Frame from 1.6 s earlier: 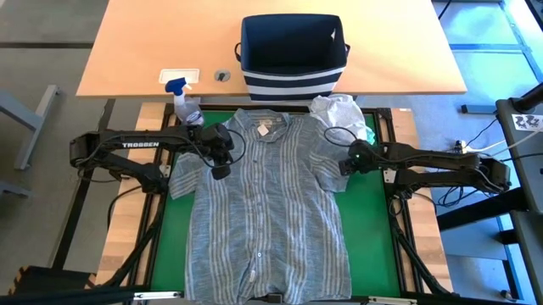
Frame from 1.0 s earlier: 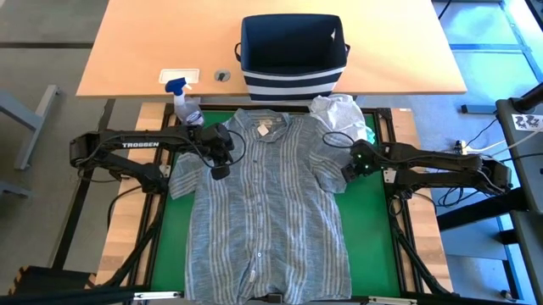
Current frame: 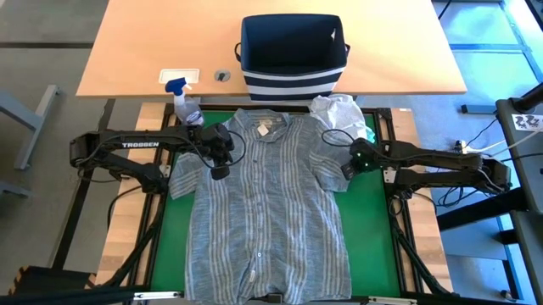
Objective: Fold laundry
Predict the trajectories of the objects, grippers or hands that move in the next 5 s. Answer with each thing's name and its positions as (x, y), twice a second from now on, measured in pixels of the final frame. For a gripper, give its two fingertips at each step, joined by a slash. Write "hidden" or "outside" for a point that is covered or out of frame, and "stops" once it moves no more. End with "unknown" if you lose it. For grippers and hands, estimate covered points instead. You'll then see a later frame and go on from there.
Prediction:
robot's left gripper: (231, 156)/(231, 159) (231, 156)/(231, 159) (231, 156)/(231, 159) (231, 156)/(231, 159) (231, 156)/(231, 159) (231, 156)/(232, 159) (231, 156)/(232, 159) (231, 156)/(232, 159) (231, 156)/(232, 159) (231, 155)/(232, 159) (209, 142)/(213, 147)
robot's right gripper: (350, 166)/(351, 165) (334, 152)/(335, 151) (301, 142)/(301, 142) (282, 145)/(283, 144) (294, 157)/(300, 150) (295, 159)/(302, 151) (288, 180)/(290, 174) (297, 153)/(303, 145) (288, 176)/(290, 168) (289, 178)/(291, 171) (296, 172)/(298, 163)

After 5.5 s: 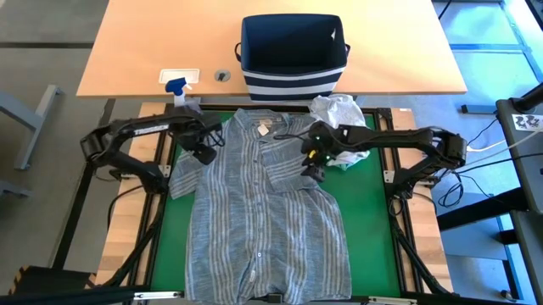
robot's left gripper: (191, 150)/(198, 155) (185, 153)/(190, 160) (180, 154)/(184, 160) (180, 154)/(180, 155) (208, 153)/(208, 153) (236, 147)/(238, 149) (211, 132)/(216, 138) (194, 155)/(198, 161) (195, 160)/(199, 165) (191, 157)/(191, 157) (186, 132)/(186, 132)

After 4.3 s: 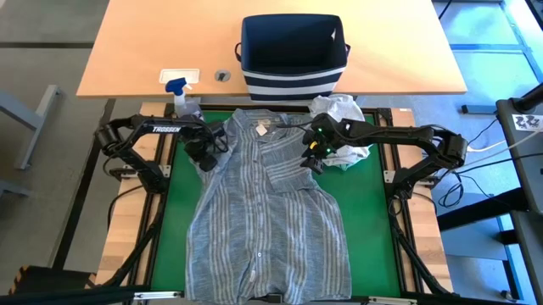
robot's left gripper: (196, 159)/(197, 160) (186, 143)/(186, 143) (194, 135)/(194, 135) (232, 158)/(232, 158) (230, 148)/(235, 155) (214, 159)/(218, 166) (224, 151)/(227, 158) (233, 152)/(235, 159) (237, 156)/(237, 163) (251, 133)/(251, 134) (252, 130)/(253, 134)

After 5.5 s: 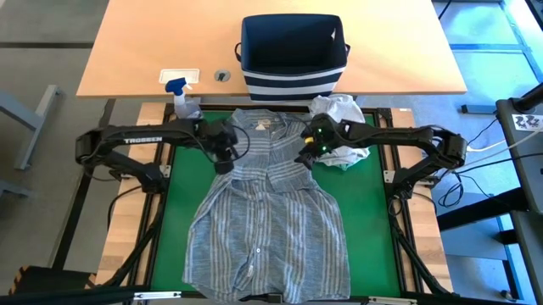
robot's left gripper: (232, 147)/(234, 154) (225, 180)/(226, 186) (240, 212)/(239, 218) (241, 228)/(238, 235) (225, 281)/(222, 290) (205, 291)/(203, 302) (206, 279)/(203, 291) (203, 285)/(203, 285) (204, 284)/(204, 285) (205, 282)/(205, 282) (199, 275)/(199, 275)
robot's right gripper: (294, 161)/(298, 154) (299, 200)/(301, 190) (314, 237)/(312, 225) (309, 264)/(307, 251) outside/(323, 291) outside/(326, 295) outside/(324, 293) outside/(323, 293) (323, 298)/(320, 285) (326, 287)/(326, 286) (333, 282)/(333, 282)

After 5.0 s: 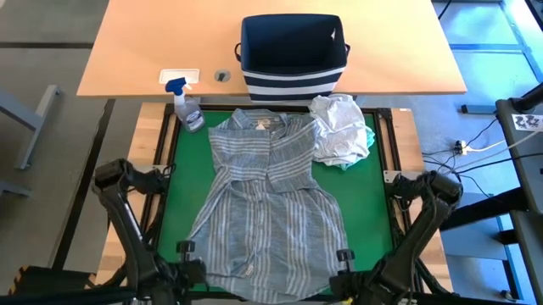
blue striped shirt: (266, 209) (269, 218) (270, 229) (268, 220) (265, 199) (266, 187) (268, 181) stops
robot's left gripper: (199, 275)/(199, 275) (198, 295)/(198, 295) outside (201, 279)/(201, 279) (195, 199)/(195, 199) (199, 157)/(199, 157) (206, 142)/(207, 142) (205, 137)/(208, 141) (217, 150)/(222, 157) (210, 196)/(215, 199) (215, 207)/(220, 209)
robot's right gripper: (333, 282)/(333, 282) (338, 287)/(338, 287) outside (339, 266)/(339, 266) (326, 186)/(326, 186) (320, 143)/(320, 143) (318, 129)/(318, 129) (315, 126)/(317, 124) (314, 126)/(320, 116) (304, 158)/(310, 149) (303, 181)/(308, 169)

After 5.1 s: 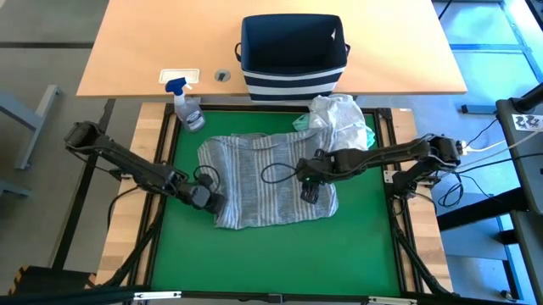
blue striped shirt: (268, 178) (268, 179) (267, 181) (266, 182) (266, 182) (266, 182) (264, 184) (257, 191) stops
robot's left gripper: (215, 208)/(221, 209) (221, 211)/(222, 212) (203, 222)/(204, 222) (199, 223)/(200, 227) (203, 228)/(207, 233) (212, 230)/(215, 234) (213, 233)/(214, 233) (195, 244)/(195, 245) (196, 244)/(196, 245) (199, 242)/(199, 243) (193, 243)/(193, 243)
robot's right gripper: (303, 183)/(307, 172) (315, 195)/(318, 184) (326, 198)/(329, 187) (321, 198)/(323, 186) (319, 197)/(322, 186) (318, 196)/(321, 185) (318, 196)/(321, 185) (318, 196)/(321, 185) (326, 209)/(326, 197) (322, 227)/(320, 214) (325, 224)/(325, 211)

